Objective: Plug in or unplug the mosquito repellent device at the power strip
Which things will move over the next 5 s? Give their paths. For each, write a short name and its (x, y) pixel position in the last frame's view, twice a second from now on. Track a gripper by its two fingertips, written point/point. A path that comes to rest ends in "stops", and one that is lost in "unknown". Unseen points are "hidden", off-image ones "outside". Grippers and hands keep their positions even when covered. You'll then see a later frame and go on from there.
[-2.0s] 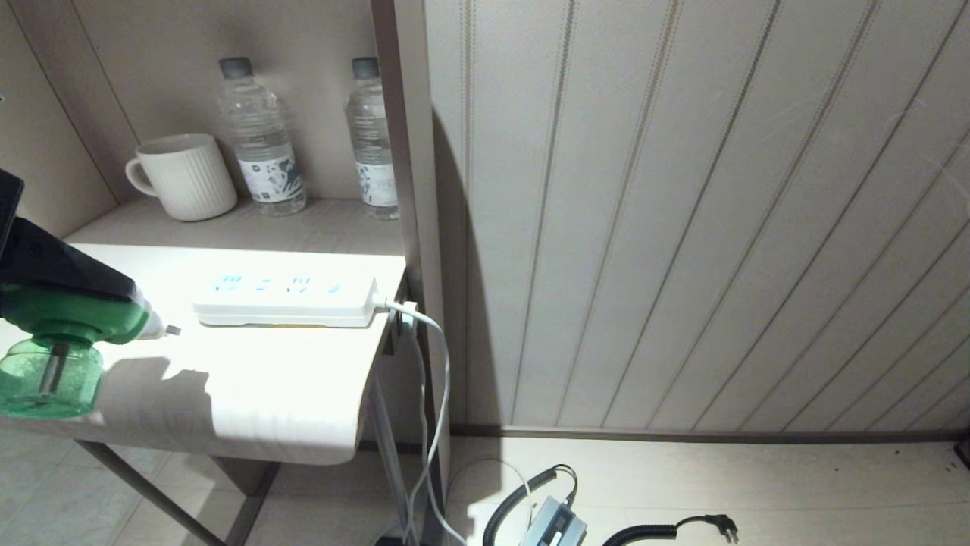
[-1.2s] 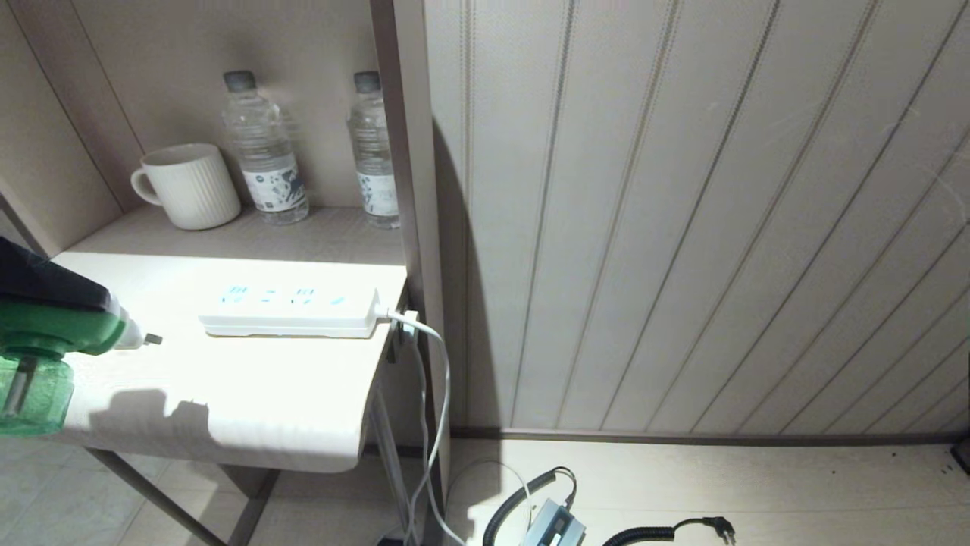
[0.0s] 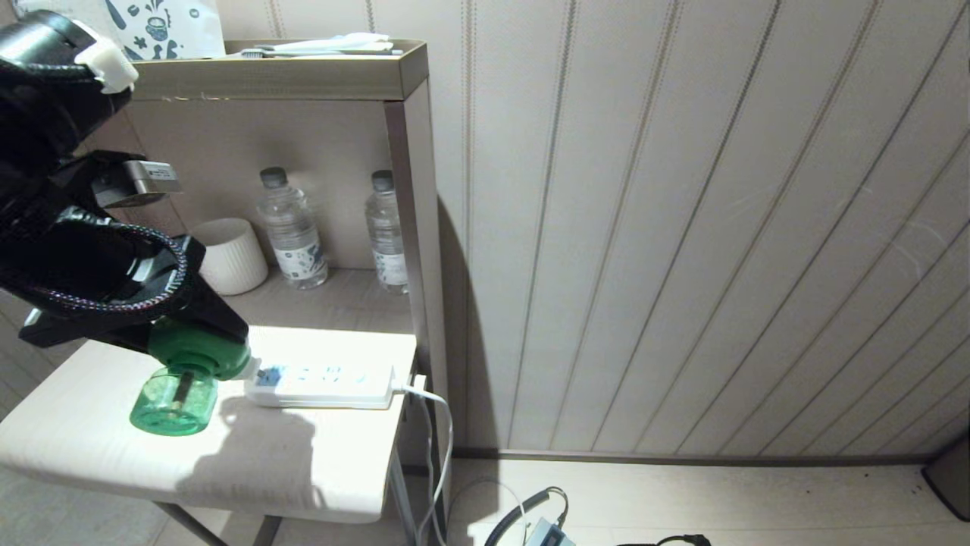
green mosquito repellent device: (191, 373) (252, 351) (282, 337) (293, 342) (298, 346) (306, 347) (301, 357) (310, 363) (324, 364) (335, 370) (331, 373)
robot's left gripper: (181, 345)/(238, 331) (240, 325)/(289, 313) (267, 314)/(311, 306) (281, 320)/(324, 312) (282, 322)/(325, 314) (291, 323)/(334, 316) (287, 331)/(330, 325) (295, 339)/(339, 333) (311, 337)/(354, 332) (326, 344)/(369, 341) (316, 338)/(360, 335)

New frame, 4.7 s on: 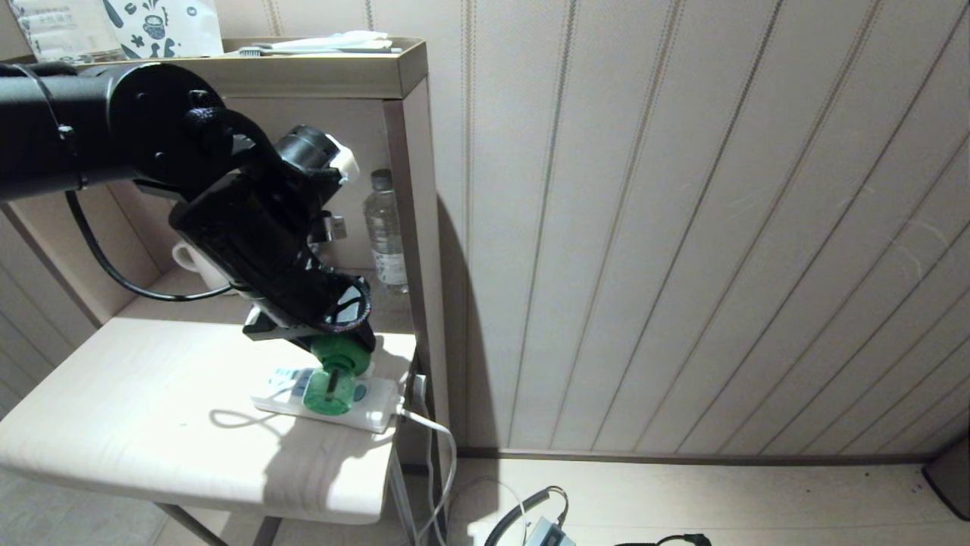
green mosquito repellent device: (338, 373) (327, 373) (319, 373) (317, 375) (315, 376) (333, 366) (346, 379) (342, 389) (323, 382) (306, 379) (295, 386)
white power strip: (327, 399) (325, 401) (321, 403) (316, 409) stops
robot's left gripper: (326, 345)/(369, 342) (311, 338)/(356, 335) (306, 343)/(351, 340) (301, 349)/(347, 346) (303, 344)/(349, 341) (321, 335)/(365, 332) (332, 348)/(377, 346) (328, 360)/(374, 359) (314, 351)/(360, 349) (293, 344)/(338, 340) (282, 359)/(328, 355)

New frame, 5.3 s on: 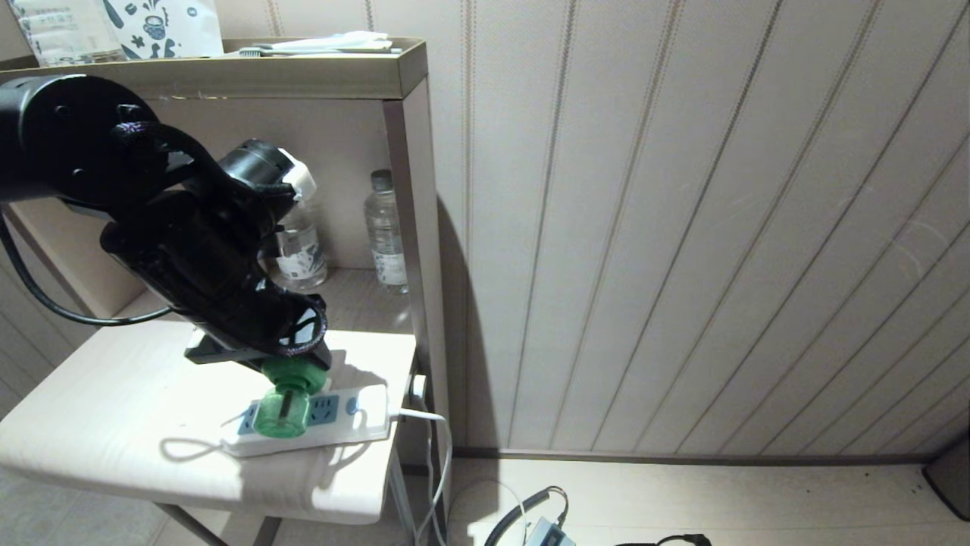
green mosquito repellent device: (289, 394) (303, 353) (283, 353) (273, 371) (278, 385) (292, 398) stops
robot's left gripper: (277, 367)/(324, 362) (289, 321)/(334, 313) (263, 329)/(313, 316) (255, 351)/(307, 334) (251, 364)/(306, 347) (273, 378)/(327, 362) (273, 381)/(327, 365) (272, 380)/(326, 365) (267, 378)/(320, 364) (272, 378)/(325, 364) (280, 384)/(332, 372)

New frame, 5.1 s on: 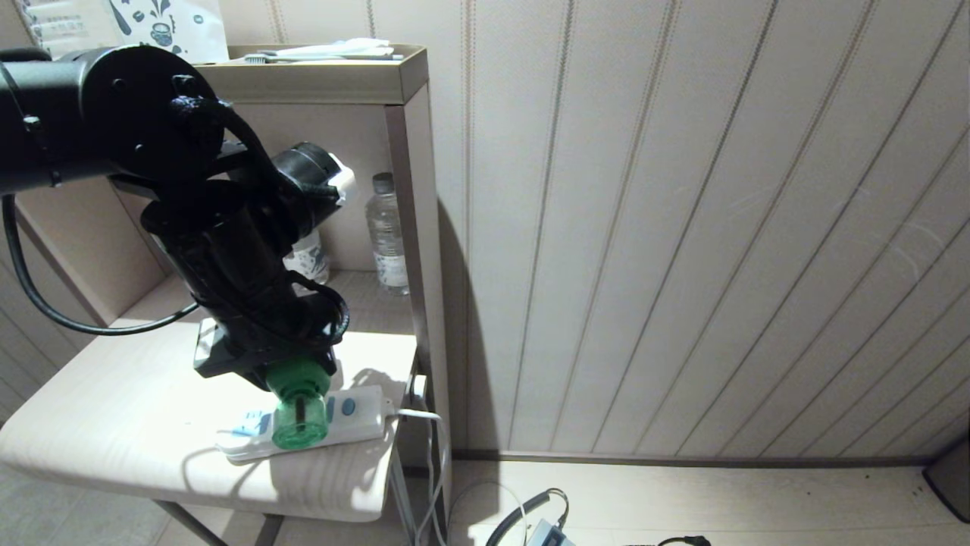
green mosquito repellent device: (300, 400) (300, 409) (297, 399) (293, 376) (297, 375) (299, 380) (300, 385) (302, 390) (306, 394) stops
robot's left gripper: (281, 387)/(332, 375) (276, 398)/(327, 386) (271, 387)/(320, 374) (276, 381)/(324, 367) (283, 378)/(331, 365) (284, 377)/(333, 366) (287, 381)/(336, 371) (290, 393)/(340, 384) (291, 396)/(340, 386) (294, 382)/(346, 372) (275, 381)/(356, 364)

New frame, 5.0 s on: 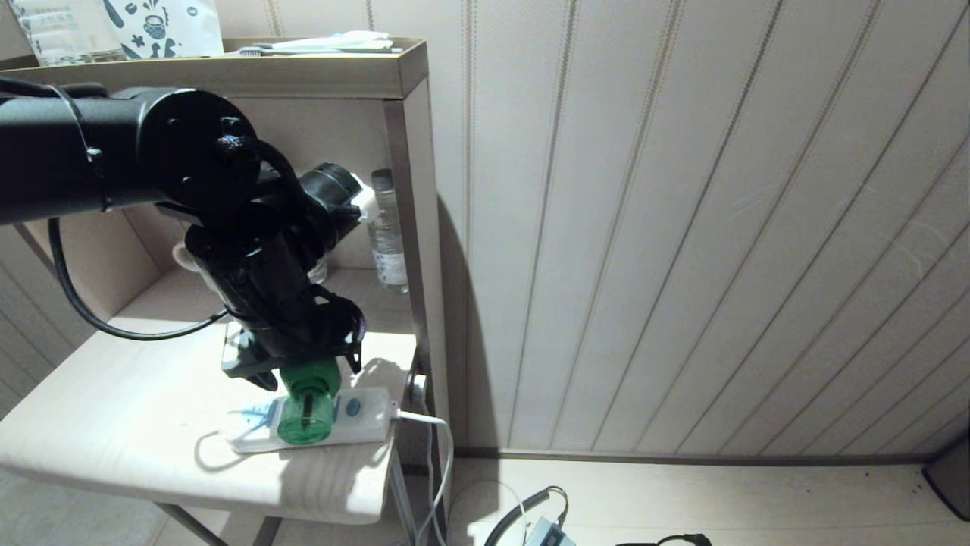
robot's left gripper: (275, 381)/(356, 364) (242, 353)/(343, 331) (136, 348)/(203, 335) outside outside outside outside stops

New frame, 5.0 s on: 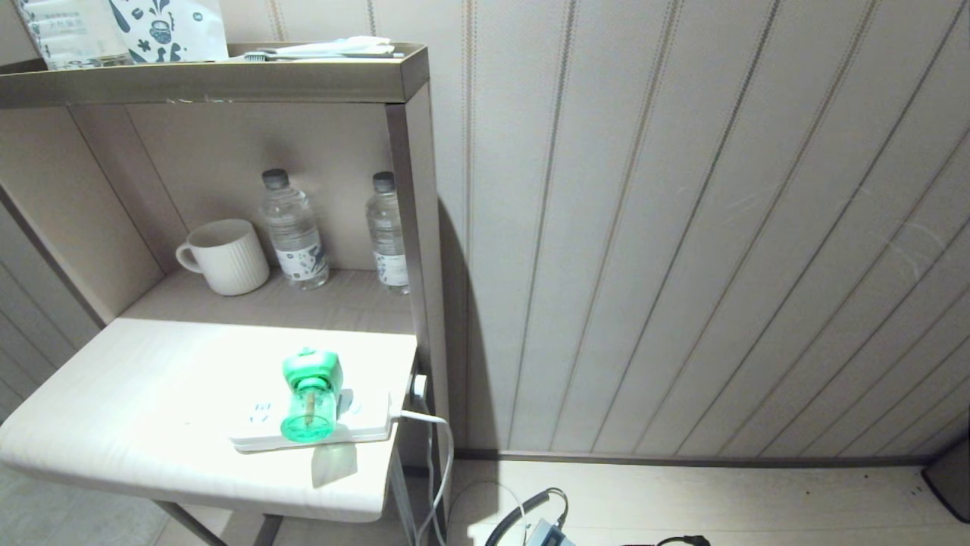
robot's left gripper: outside outside outside outside outside (3, 286)/(6, 285) (236, 327)/(238, 326) (275, 337)/(287, 333) (253, 352)/(324, 328) (262, 369)/(353, 342) (273, 380)/(368, 353)

